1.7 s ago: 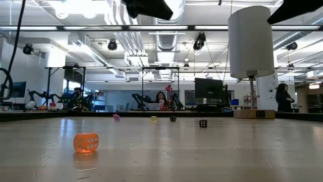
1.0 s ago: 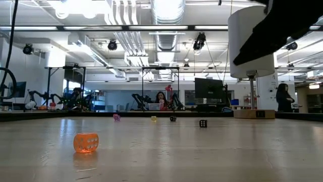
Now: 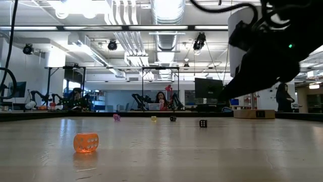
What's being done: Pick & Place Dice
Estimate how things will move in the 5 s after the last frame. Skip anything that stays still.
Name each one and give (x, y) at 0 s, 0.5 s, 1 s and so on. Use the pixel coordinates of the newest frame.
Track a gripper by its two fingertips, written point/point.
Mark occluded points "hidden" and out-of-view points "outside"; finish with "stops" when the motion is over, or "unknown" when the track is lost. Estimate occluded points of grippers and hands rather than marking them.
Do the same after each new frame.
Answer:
black die: (203, 123) (203, 123) (203, 123) (203, 123) (202, 115) (238, 71) hidden hidden hidden hidden hidden
robot's right gripper: (218, 98)/(218, 98) (203, 114)/(207, 111) (200, 125)/(203, 122) (201, 125)/(203, 123) (202, 124)/(202, 123) (218, 73)/(217, 74) outside/(320, 12) outside outside outside outside

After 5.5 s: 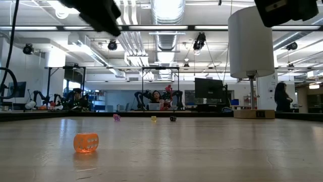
orange die: (86, 143) (86, 143) (86, 143) (101, 140) (130, 133) (149, 127) (163, 123) (163, 123) (165, 123) (171, 123) (175, 123)
robot's left gripper: (120, 35)/(116, 31) (91, 66)/(80, 59) (55, 100)/(26, 92) (73, 153)/(51, 155) (139, 137)/(131, 140) (164, 126)/(161, 129) (156, 111)/(155, 113) (160, 118)/(158, 120) (161, 117)/(160, 119) (174, 115)/(174, 117) (178, 81)/(177, 81)
robot's right gripper: outside/(311, 16) outside/(299, 12) outside/(296, 2) outside/(294, 0) outside outside outside/(286, 6) outside/(286, 6) outside/(285, 6) outside/(284, 1) (271, 12)/(254, 18)

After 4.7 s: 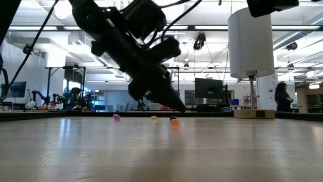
orange die: (175, 123) (175, 123) (175, 123) (175, 123) (175, 123) (175, 123) (189, 94) (215, 61) hidden hidden hidden
robot's left gripper: (184, 108)/(185, 110) (165, 53)/(164, 52) (147, 8)/(147, 8) stops
robot's right gripper: outside/(275, 4) (255, 33)/(243, 36) (210, 73)/(201, 73) (182, 102)/(181, 101) (175, 117)/(174, 115) (175, 123)/(174, 121) (175, 120)/(175, 120) (217, 62)/(214, 63) outside outside outside

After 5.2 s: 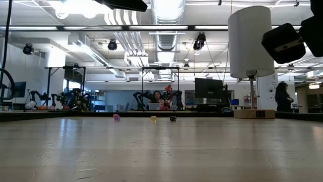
black die: (173, 119) (173, 119) (173, 119) (173, 119) (173, 119) (173, 119) (173, 119) (173, 119) (173, 119) (174, 111) (177, 99)
robot's right gripper: outside outside outside (244, 49)/(233, 51) (202, 69)/(200, 70) (182, 82)/(183, 83) (168, 106)/(173, 106) (169, 112)/(174, 111) (167, 121)/(172, 120) (170, 120)/(171, 120) (171, 116)/(172, 116)

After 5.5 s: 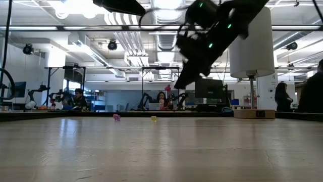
robot's right gripper: (176, 87)/(177, 87) (226, 44)/(224, 46) outside/(320, 36) outside outside outside/(313, 31) (227, 38)/(221, 40) (181, 74)/(179, 73) (154, 101)/(156, 100) (150, 112)/(153, 111) (151, 119)/(154, 118)

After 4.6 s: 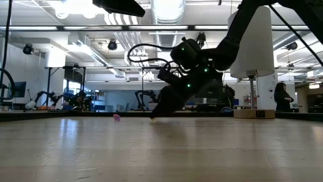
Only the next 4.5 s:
yellow die: (154, 119) (154, 119) hidden hidden (202, 50) (268, 43) (322, 31) hidden hidden hidden
robot's right gripper: (151, 115)/(153, 114) (151, 120)/(154, 118) (153, 120)/(153, 120) (156, 91)/(156, 91) (193, 54)/(192, 54) (271, 43)/(265, 45) outside outside outside outside

